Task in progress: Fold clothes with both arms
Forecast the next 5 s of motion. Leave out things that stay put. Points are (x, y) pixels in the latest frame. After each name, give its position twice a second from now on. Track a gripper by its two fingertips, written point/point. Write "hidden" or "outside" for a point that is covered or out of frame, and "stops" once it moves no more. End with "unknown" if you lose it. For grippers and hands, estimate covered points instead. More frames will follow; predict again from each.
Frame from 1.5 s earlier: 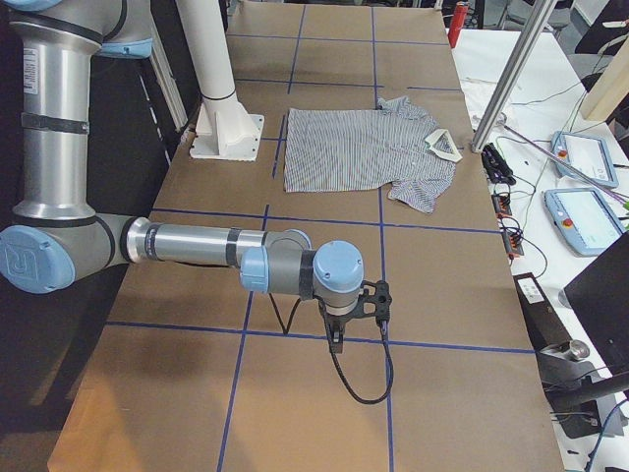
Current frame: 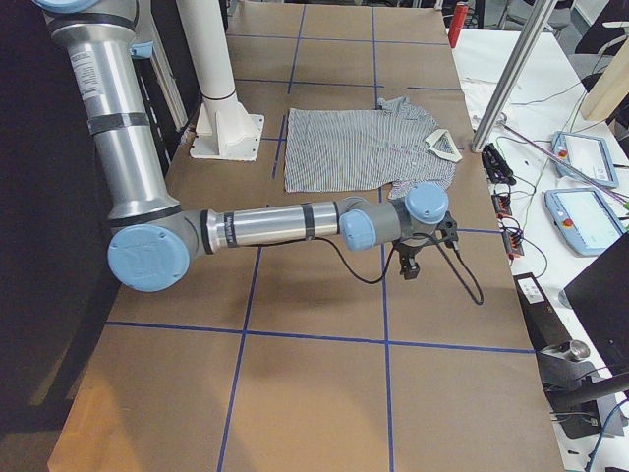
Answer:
robot's right gripper: (404, 233)/(413, 262) (423, 206)/(431, 230) (425, 190)/(431, 212) (426, 193)/(433, 214) (425, 199)/(431, 217) (425, 201)/(431, 216) (427, 208)/(428, 210) (429, 197)/(429, 197) (418, 176)/(418, 177) (419, 159)/(419, 159) (418, 157)/(419, 158)

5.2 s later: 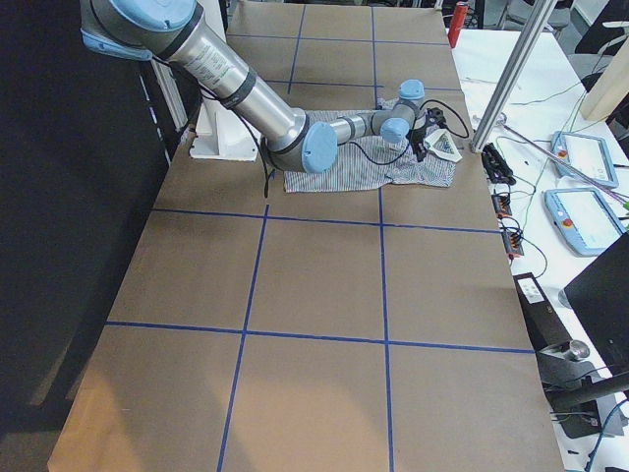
robot's left gripper: outside outside (393, 5)/(392, 13) (384, 44)/(386, 53) (392, 70)/(398, 80) (402, 86)/(408, 96) (403, 91)/(408, 101) (402, 93)/(407, 102) stops
robot's right gripper: (415, 154)/(420, 161) (415, 146)/(423, 162) (423, 145)/(430, 164) (423, 157)/(432, 179) (414, 172)/(425, 194) (407, 175)/(418, 198) stops

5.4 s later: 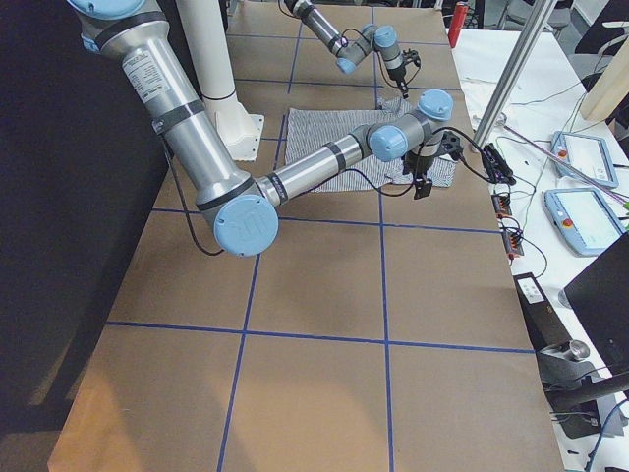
robot's left gripper: (406, 98)/(406, 98) (407, 97)/(407, 97) (408, 95)/(408, 96) (409, 117)/(409, 117) (412, 123)/(412, 123) (412, 123)/(419, 125) (413, 111)/(424, 118) (398, 101)/(406, 110) (387, 102)/(397, 110) (388, 108)/(399, 116) (390, 111)/(401, 118)

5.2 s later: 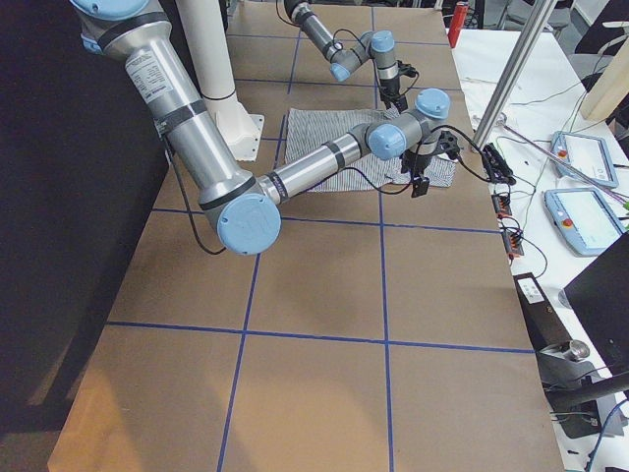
robot's left gripper: (390, 113)/(402, 119) (379, 122)/(390, 129) (368, 110)/(378, 117) (342, 89)/(348, 95) (327, 74)/(331, 81) (326, 73)/(329, 80) (325, 74)/(329, 81) (325, 74)/(329, 81) (325, 74)/(329, 81) (321, 77)/(325, 84) (290, 93)/(297, 102)
robot's right gripper: (404, 174)/(414, 197) (403, 177)/(413, 199) (396, 174)/(403, 197) (348, 173)/(349, 196) (314, 170)/(311, 191) (296, 175)/(293, 194) (293, 179)/(290, 197) (293, 179)/(290, 196) (291, 187)/(291, 191) (292, 184)/(292, 185) (292, 174)/(292, 174)

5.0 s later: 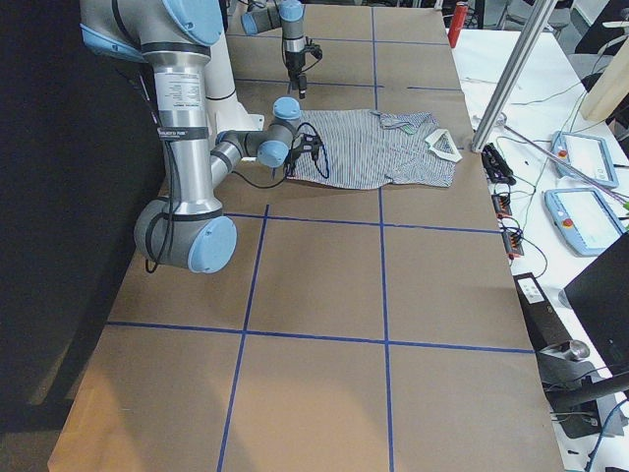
striped polo shirt: (367, 148) (367, 148) (367, 148) (368, 148) (368, 148) (368, 148) (365, 146) (351, 143) (337, 143) (348, 143) (358, 144)
robot's left gripper: (292, 93)/(299, 101) (285, 100)/(293, 111) (288, 104)/(295, 115) (290, 106)/(296, 115) (294, 110)/(296, 112) (295, 111)/(295, 111) (292, 101)/(292, 101) (278, 87)/(278, 88) (267, 81)/(267, 81) (303, 79)/(303, 80) (332, 83)/(332, 83)
robot's right gripper: (292, 174)/(292, 175) (293, 173)/(293, 173) (294, 172)/(294, 173) (295, 171)/(295, 172) (296, 169)/(296, 169) (296, 168)/(296, 169) (290, 165)/(290, 165) (267, 162)/(267, 162) (264, 159)/(264, 160) (311, 148)/(311, 148) (356, 152)/(356, 152)

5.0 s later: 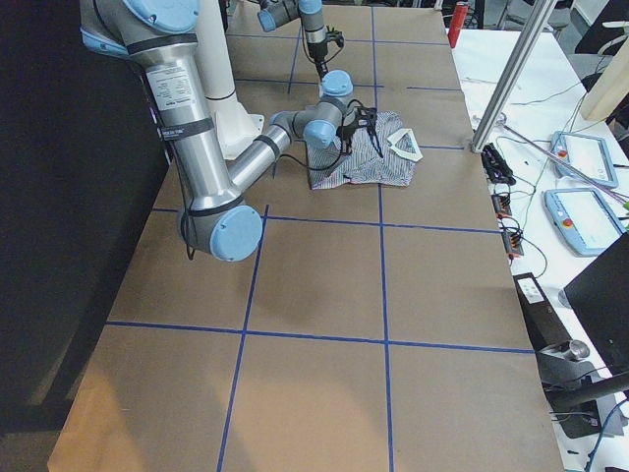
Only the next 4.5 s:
striped polo shirt: (357, 144) (367, 145) (369, 145) stops
robot's left gripper: (329, 84)/(329, 84) (367, 85)/(367, 85) (384, 89)/(384, 90) (390, 96)/(390, 96) (392, 98)/(392, 98) (390, 96)/(395, 99) (386, 90)/(397, 97) stops
robot's right gripper: (353, 151)/(353, 152) (378, 156)/(378, 156) (394, 169)/(394, 169) (403, 173)/(402, 173) (404, 172)/(404, 173) (402, 169)/(400, 179) (392, 162)/(390, 183) (360, 166)/(356, 186) (346, 172)/(342, 190) (339, 175)/(337, 182)

